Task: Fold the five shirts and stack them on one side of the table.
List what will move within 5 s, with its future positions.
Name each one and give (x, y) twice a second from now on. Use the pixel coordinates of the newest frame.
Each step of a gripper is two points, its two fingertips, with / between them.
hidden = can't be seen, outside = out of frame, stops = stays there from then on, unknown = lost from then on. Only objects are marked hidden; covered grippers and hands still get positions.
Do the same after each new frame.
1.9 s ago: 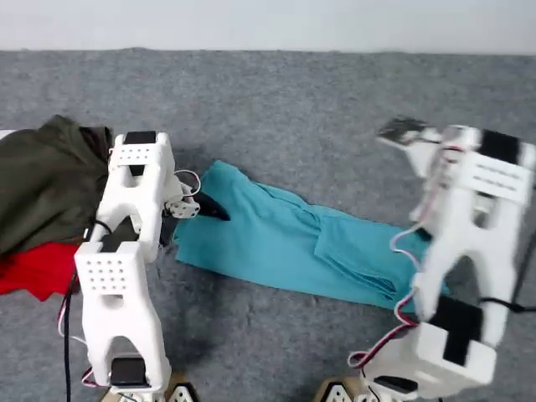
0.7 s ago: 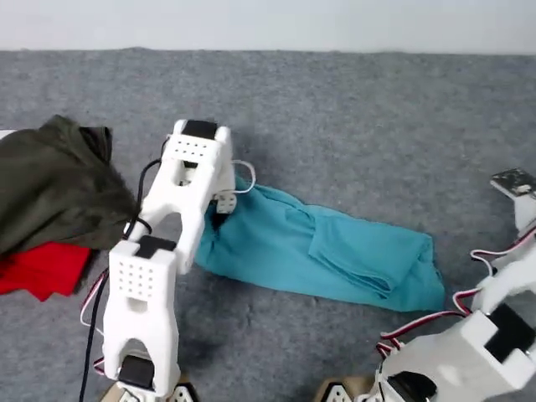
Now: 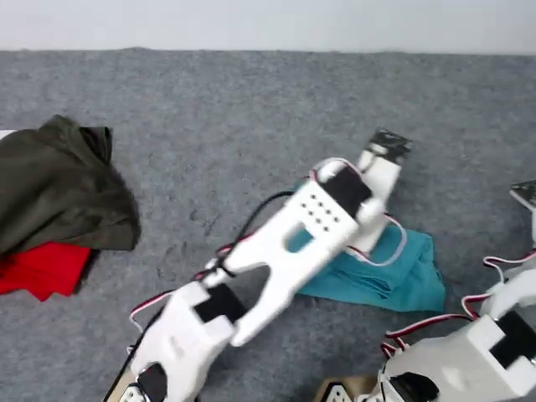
teal shirt: (363, 250) (374, 251) (377, 254) (376, 255) (376, 255) (375, 256) (373, 258) (435, 241) (499, 278) (518, 301) (517, 294)
left gripper: (355, 250)/(349, 252) (410, 269)/(404, 274) (441, 261)/(411, 274) (445, 233)/(385, 256) (409, 195)/(343, 220) (384, 174)/(315, 199) (378, 179)/(307, 204) (319, 183)/(240, 212) (250, 211)/(169, 241) (223, 228)/(142, 259) (222, 228)/(140, 260)
right gripper: (509, 286)/(533, 297) (509, 286)/(533, 297) (496, 281)/(527, 296) (469, 274)/(511, 291) (427, 276)/(472, 279) (401, 279)/(440, 275) (400, 282)/(420, 282) (475, 266)/(486, 268) outside outside outside

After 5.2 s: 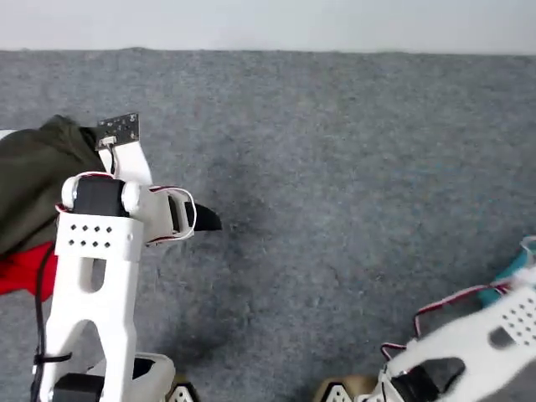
teal shirt: (517, 293) (517, 287) (517, 281) (518, 275) (516, 247) (516, 241) stops
dark olive printed shirt: (64, 189) (64, 189) (64, 189) (64, 189) (64, 189) (64, 189) (64, 189) (64, 189) (64, 189) (107, 199) (228, 223)
left gripper: (222, 228)/(140, 260) (222, 236)/(145, 262) (221, 243)/(151, 265) (221, 251)/(157, 267) (221, 252)/(157, 268) (202, 228)/(141, 253) (148, 229)/(104, 250) (86, 239)/(62, 250) (39, 244)/(31, 247) (140, 230)/(131, 233) (289, 221)/(253, 239)
right gripper: outside outside outside outside outside (490, 230)/(526, 237) (460, 234)/(496, 238) (422, 238)/(459, 239) (391, 240)/(429, 239) (392, 235)/(430, 236) (394, 243)/(430, 240)

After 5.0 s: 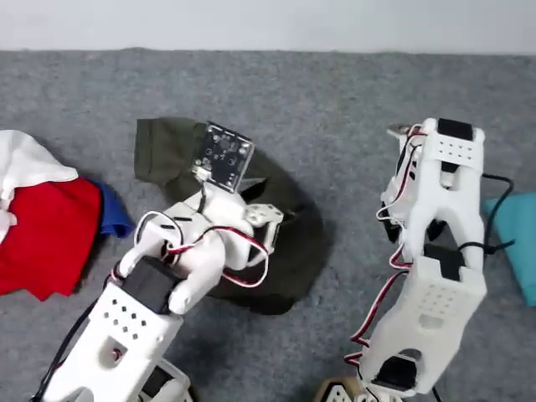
dark olive printed shirt: (228, 223) (226, 223) (226, 224) (226, 224) (229, 224) (264, 219) (303, 226) (305, 227) (305, 226) (306, 224) (318, 216)
left gripper: (289, 221)/(253, 239) (168, 213)/(101, 262) (109, 240)/(44, 291) (65, 275)/(10, 322) (72, 281)/(15, 327) (86, 288)/(25, 332) (95, 285)/(31, 330) (101, 282)/(35, 328) stops
right gripper: (394, 243)/(430, 240) (325, 248)/(365, 239) (298, 287)/(333, 264) (283, 335)/(310, 296) (301, 300)/(308, 295) (387, 245)/(395, 244) (424, 259)/(452, 258) (328, 316)/(363, 296) (294, 334)/(317, 302) (296, 293)/(308, 282) (343, 246)/(350, 245)

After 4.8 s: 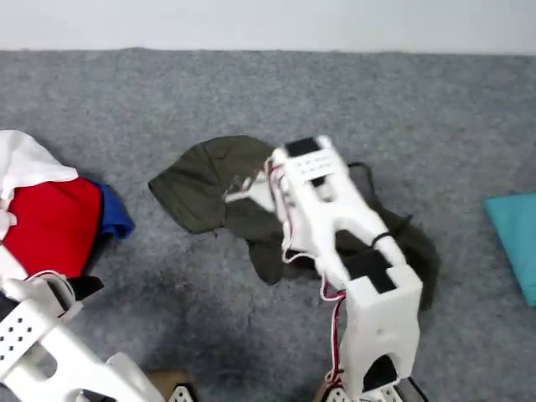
dark olive printed shirt: (307, 220) (334, 210) (351, 203) (352, 203) (352, 203) (354, 202) (323, 194) (305, 198) (302, 198) stops
left gripper: (104, 283)/(37, 329) (104, 283)/(37, 329) (120, 274)/(51, 317) (219, 258)/(144, 288) (291, 254)/(231, 264) (281, 247)/(273, 247) (201, 174)/(193, 176) (222, 159)/(191, 172) (270, 222)/(218, 227) (316, 281)/(245, 279) (338, 284)/(272, 281)
right gripper: (306, 266)/(313, 263) (398, 216)/(405, 217) (455, 186)/(471, 192) (467, 200)/(495, 210) (486, 219)/(514, 233) (493, 226)/(521, 241) (486, 229)/(517, 244) (486, 229)/(517, 244) (486, 229)/(517, 244) (485, 230)/(517, 244) (480, 236)/(513, 248)

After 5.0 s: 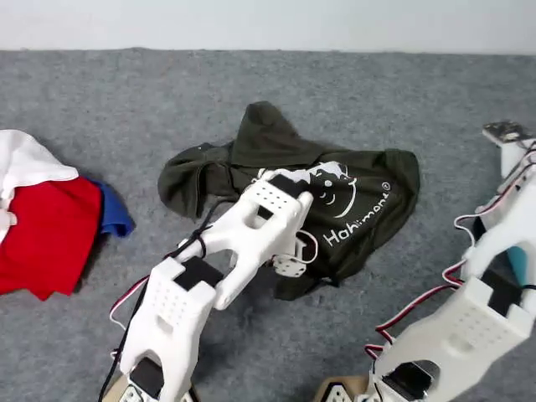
dark olive printed shirt: (300, 198) (297, 196) (290, 192) (257, 199) (230, 209) (226, 211) (226, 211) (227, 211) (228, 210) (258, 212) (284, 224)
left gripper: (338, 284)/(272, 281) (302, 276)/(278, 275) (266, 256)/(259, 256) (173, 246)/(165, 248) (132, 239)/(107, 252) (171, 208)/(102, 253) (162, 251)/(80, 296) (156, 266)/(70, 312) (154, 269)/(63, 318) (163, 267)/(72, 316) (220, 260)/(127, 296)
right gripper: (480, 236)/(513, 248) (479, 238)/(512, 250) (478, 239)/(512, 250) (477, 239)/(511, 250) (472, 237)/(506, 248) (397, 223)/(435, 224) (307, 218)/(343, 204) (298, 201)/(324, 190) (309, 180)/(323, 176) (379, 202)/(388, 203) (422, 259)/(437, 261)

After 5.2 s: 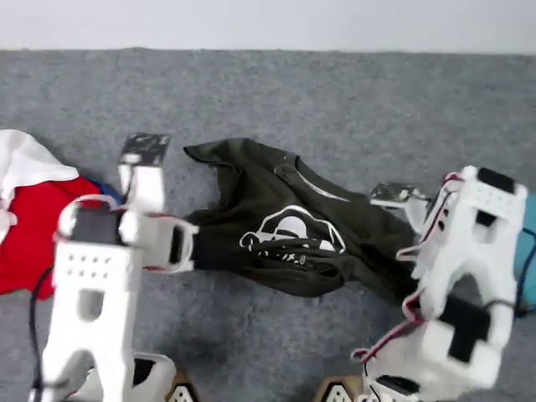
dark olive printed shirt: (288, 230) (288, 230) (288, 230) (288, 231) (281, 236) (269, 245) (262, 250) stops
left gripper: (254, 256)/(159, 285) (328, 273)/(246, 278) (313, 258)/(243, 267) (281, 261)/(250, 265) (241, 275)/(232, 275) (203, 288)/(193, 289) (185, 276)/(156, 289) (200, 225)/(120, 269) (194, 219)/(110, 271) stops
right gripper: (421, 283)/(441, 286) (428, 267)/(467, 271) (435, 262)/(472, 269) (437, 260)/(474, 268) (435, 260)/(472, 268) (432, 261)/(470, 268) (411, 249)/(448, 252) (361, 219)/(398, 213) (297, 188)/(334, 178) (279, 193)/(313, 179) (296, 183)/(320, 176)

